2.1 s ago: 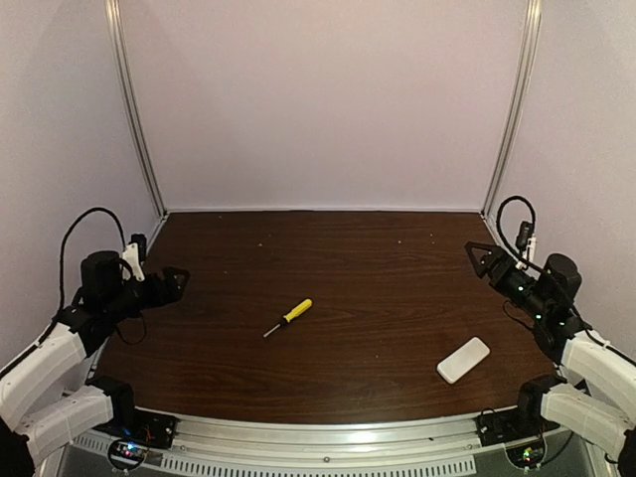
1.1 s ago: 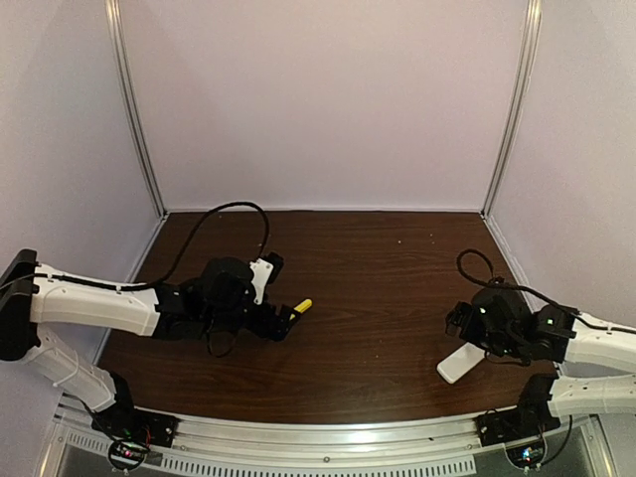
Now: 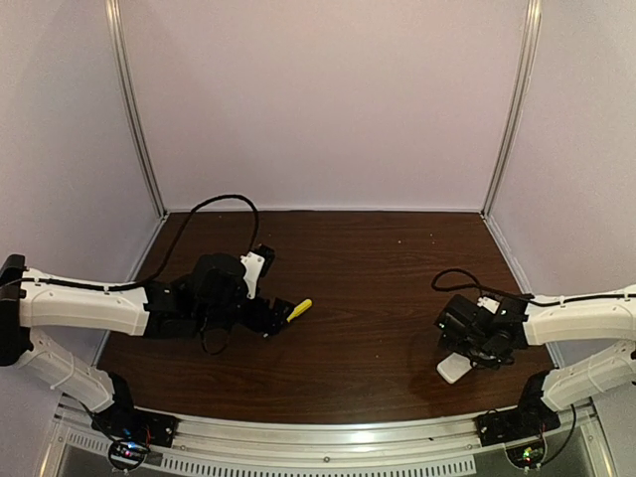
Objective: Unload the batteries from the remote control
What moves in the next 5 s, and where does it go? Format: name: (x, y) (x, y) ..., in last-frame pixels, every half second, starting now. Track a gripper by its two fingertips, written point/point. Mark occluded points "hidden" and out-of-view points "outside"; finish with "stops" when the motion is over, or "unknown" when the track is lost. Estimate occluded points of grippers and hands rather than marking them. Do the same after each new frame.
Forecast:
white remote control: (463, 360) (463, 360) (462, 360) (462, 361) (454, 360) (434, 349) (400, 334) (377, 327) (350, 331) (340, 331) (330, 331)
white battery cover: (449, 372) (450, 372) (451, 373) (451, 374) (452, 377) (434, 367) (407, 354) (394, 349) hidden hidden hidden
robot's left gripper: (259, 291)/(293, 307) (257, 293)/(290, 309) (256, 293)/(290, 310) (256, 293)/(290, 309) (256, 294)/(290, 310) (253, 296)/(287, 313) (257, 298)/(289, 316) (270, 301)/(298, 319) (282, 307)/(300, 321) (291, 322)/(303, 332) (299, 331)/(307, 339)
robot's right gripper: (448, 337)/(484, 351) (439, 338)/(476, 350) (450, 340)/(487, 355) (442, 347)/(477, 361) (446, 346)/(467, 354) (422, 336)/(444, 339) (382, 318)/(404, 313) (361, 323)/(382, 311) (334, 338)/(350, 316) (310, 352)/(321, 325) (307, 349)/(317, 321)

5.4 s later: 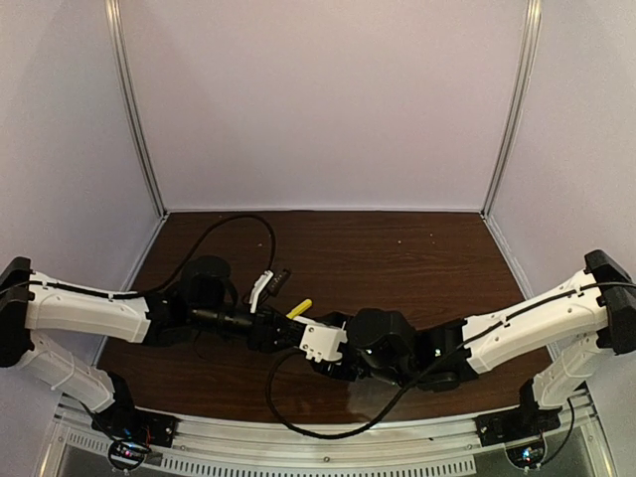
white remote control: (321, 331) (319, 330) (316, 329) (310, 325) (302, 318) (295, 315) stops
robot's left gripper: (302, 331)/(309, 338) (307, 334)/(308, 335) (306, 333)/(308, 334) (298, 326)/(300, 327) (284, 316)/(286, 317) (276, 314)/(278, 315) (279, 320)/(280, 320) (275, 319)/(275, 319) (275, 317)/(275, 317) (279, 314)/(280, 314) (280, 314)/(280, 313)
robot's right gripper: (305, 350)/(315, 322) (305, 348)/(315, 320) (305, 346)/(317, 319) (311, 341)/(342, 301) (315, 320)/(356, 294) (340, 311)/(376, 301) (335, 318)/(361, 310) (325, 329)/(348, 321) (311, 319)/(332, 315) (313, 316)/(331, 314) (315, 314)/(329, 313)

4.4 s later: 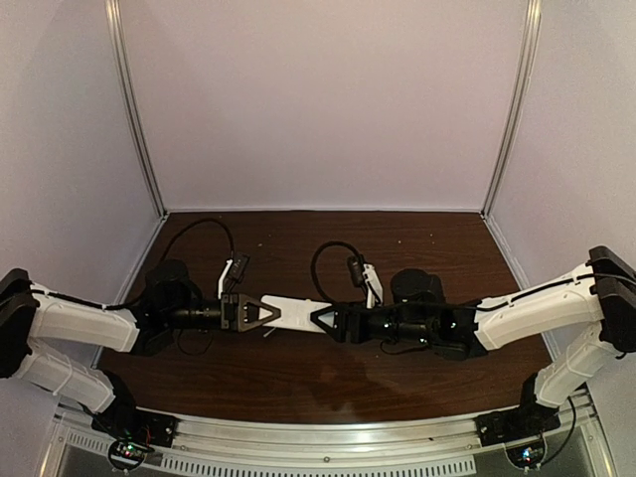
robot's right gripper: (313, 315)/(331, 313) (315, 314)/(329, 313) (316, 315)/(326, 315) (314, 320)/(323, 319) (310, 321)/(321, 320) (311, 320)/(321, 320) (311, 321)/(323, 320) (312, 323)/(326, 321) (316, 324)/(328, 323) stops

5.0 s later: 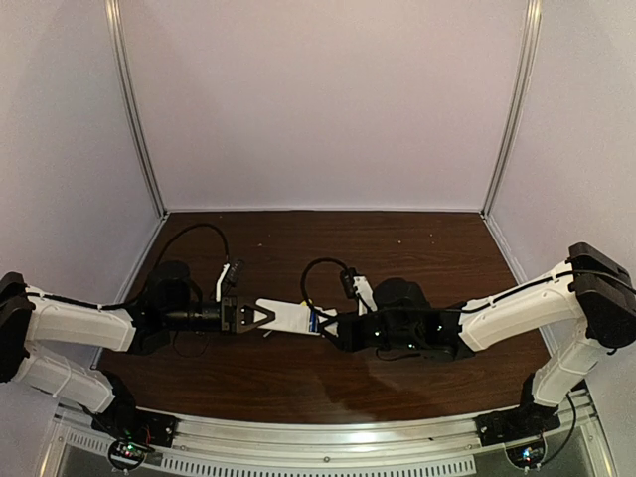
white remote control: (290, 317) (287, 315) (285, 313) (284, 315) (283, 319) (279, 321) (276, 324) (277, 329) (275, 330) (276, 329) (284, 329)
white battery cover: (329, 322) (320, 346) (314, 364) stops
robot's left gripper: (272, 317)/(274, 317) (270, 315)/(271, 315) (268, 313)/(269, 313) (267, 313)/(268, 313) (265, 322)/(265, 322) (260, 325)/(260, 325) (258, 322)/(257, 322) (264, 321)/(263, 322) stops
robot's right gripper: (320, 326)/(328, 325) (323, 327)/(327, 326) (326, 331)/(331, 330) (317, 335)/(340, 328) (306, 338)/(324, 327) (291, 340)/(299, 333) (290, 335)/(292, 333) (290, 338)/(292, 336) (290, 339)/(292, 338) (289, 339)/(295, 334) (291, 337)/(314, 328)

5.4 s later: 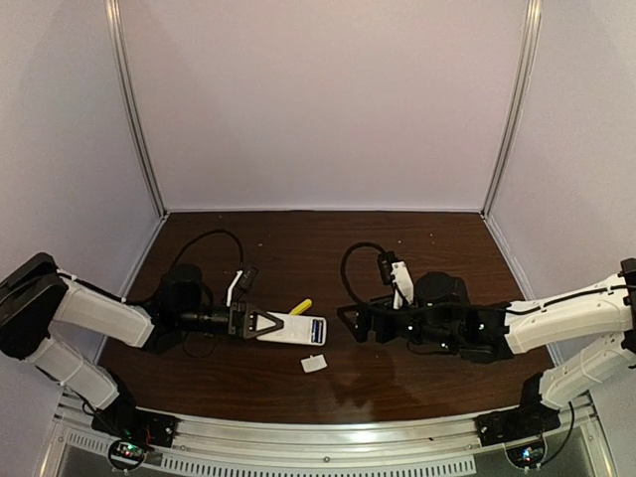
white remote control: (290, 329) (314, 313) (320, 317) stops
yellow-handled screwdriver: (289, 317) (289, 317) (289, 317) (288, 314) (282, 309) (276, 305) (273, 303) (273, 303) (277, 302) (285, 299) (293, 296)
robot's left gripper: (281, 325)/(282, 325) (307, 310)/(308, 309) (312, 316)/(315, 315) (306, 317)/(318, 313) (292, 315)/(308, 313) (278, 303)/(295, 306) (261, 298)/(279, 306) (263, 305)/(276, 312) (263, 303)/(273, 309) (267, 303)/(272, 307) (282, 299)/(287, 304)
robot's right gripper: (339, 311)/(371, 302) (370, 290)/(405, 286) (388, 276)/(423, 273) (382, 284)/(416, 277) (387, 282)/(420, 276) (387, 285)/(420, 278) (383, 290)/(416, 282) (380, 291)/(413, 282) (378, 293)/(411, 283) (377, 295)/(409, 285) (372, 298)/(406, 287)

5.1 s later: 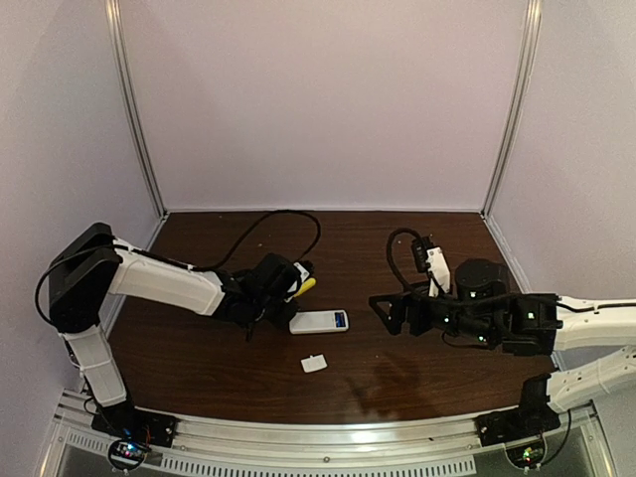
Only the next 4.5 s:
yellow-handled screwdriver: (294, 296) (285, 296) (288, 300) (295, 303) (301, 321) stops
robot's left gripper: (284, 297)/(289, 302) (273, 296)/(279, 300) (286, 298)/(291, 303) (290, 307)/(294, 312) (298, 323)/(301, 329) (302, 322)/(305, 328) (305, 319)/(309, 326) stops
robot's right gripper: (371, 300)/(404, 289) (363, 306)/(397, 293) (324, 295)/(357, 282) (322, 316)/(354, 306) (308, 304)/(342, 303) (309, 313)/(331, 313) (308, 315)/(325, 315) stops

